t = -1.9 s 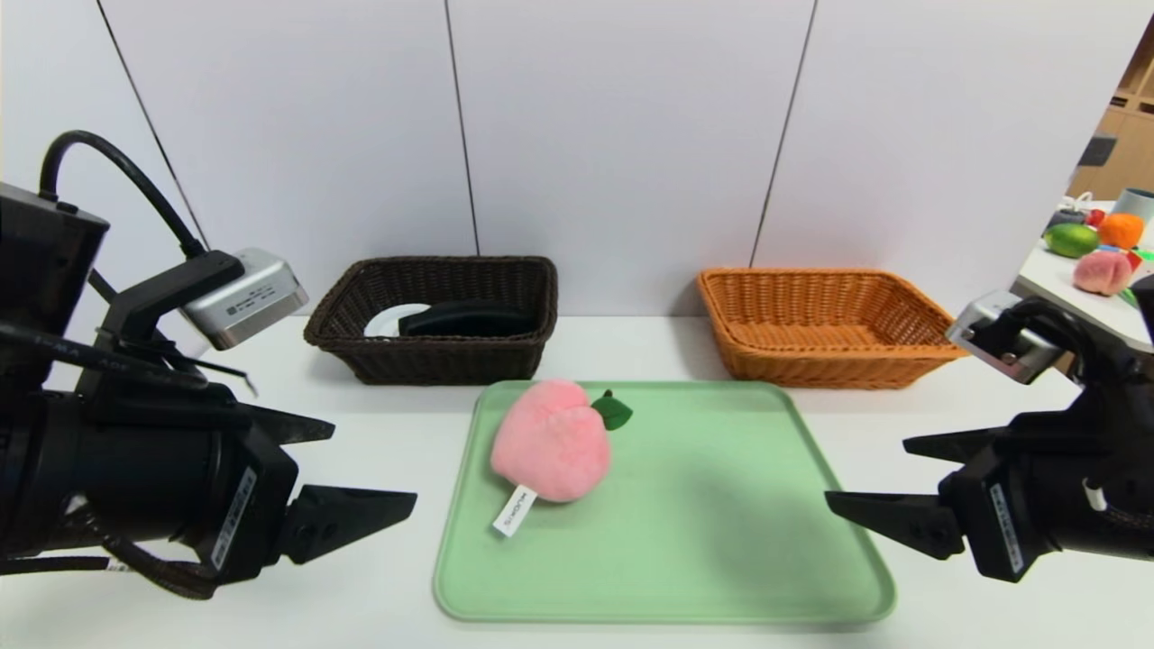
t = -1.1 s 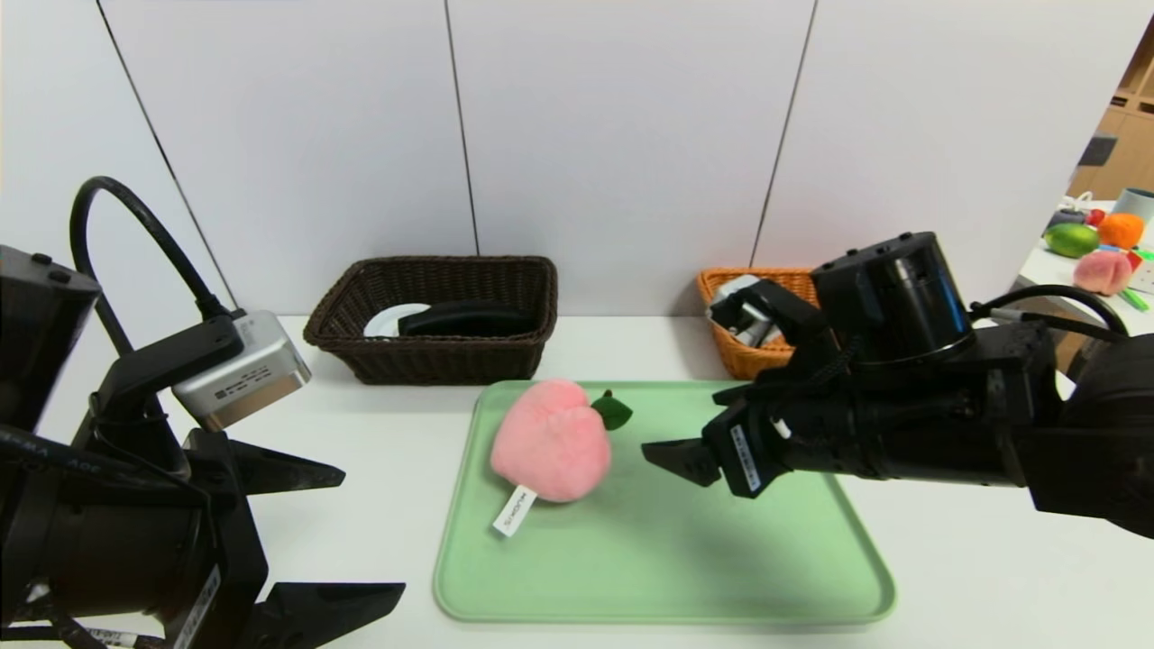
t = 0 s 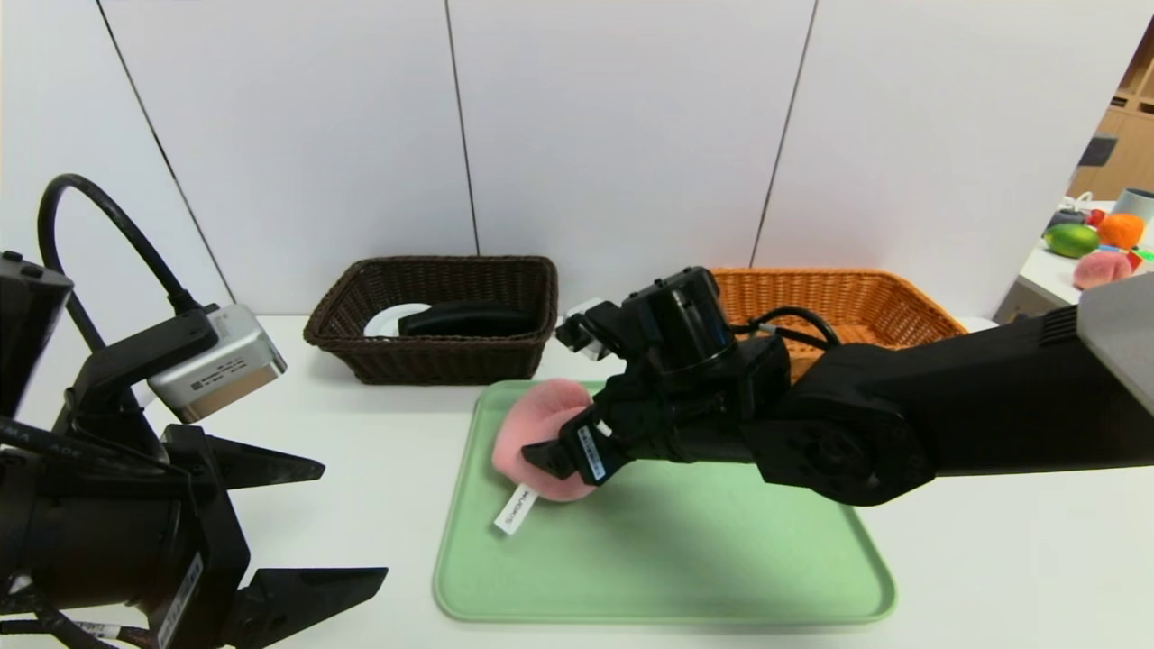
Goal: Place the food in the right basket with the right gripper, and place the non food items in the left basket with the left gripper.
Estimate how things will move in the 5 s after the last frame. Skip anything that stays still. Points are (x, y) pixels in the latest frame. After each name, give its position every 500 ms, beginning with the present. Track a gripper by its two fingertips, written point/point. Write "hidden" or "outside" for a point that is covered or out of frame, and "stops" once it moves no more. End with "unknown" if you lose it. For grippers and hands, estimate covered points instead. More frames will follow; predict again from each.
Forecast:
pink plush peach: (554, 442) (546, 449) (548, 441) (566, 421) (651, 356) (735, 291) (805, 251) (832, 264) (836, 289) (835, 303) (836, 303)
robot's left gripper: (310, 473)/(376, 568) (309, 480)/(375, 575) (308, 477)/(374, 571) (305, 472)/(372, 567) (304, 461)/(372, 553) (304, 454)/(374, 541) stops
robot's right gripper: (524, 440)/(593, 389) (518, 459)/(584, 409) (530, 445)/(566, 418) (546, 424)/(577, 403) (606, 350)/(639, 337) (727, 264)/(761, 258) (795, 246)/(829, 244) (818, 260)/(852, 259) (822, 291)/(854, 288) (823, 302)/(854, 300) (813, 300)/(865, 296)

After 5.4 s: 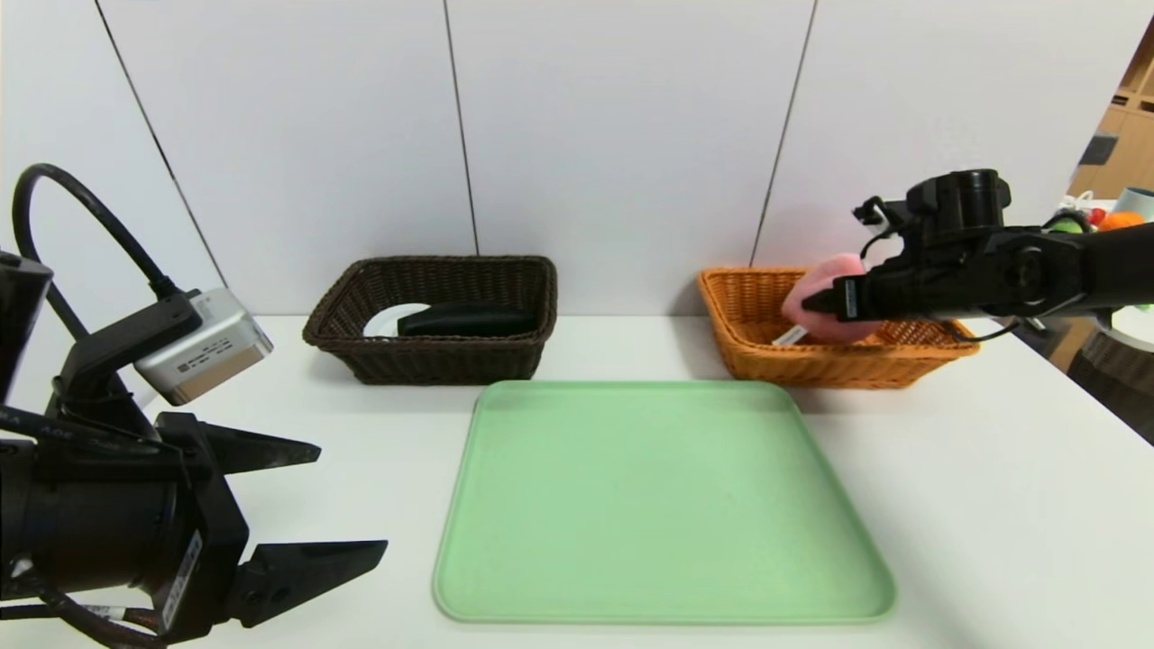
pink plush peach: (838, 301) (846, 315) (851, 323) stops
robot's left gripper: (306, 456)/(376, 541) (299, 453)/(369, 540) (287, 446)/(360, 532) (209, 403)/(307, 467) (56, 417)/(188, 449) outside/(64, 526) outside/(28, 647) outside outside outside outside
robot's right gripper: (813, 297)/(876, 291) (816, 289)/(885, 283) (835, 269)/(913, 262) (892, 250)/(987, 241) (1027, 280)/(1143, 266) outside outside stops

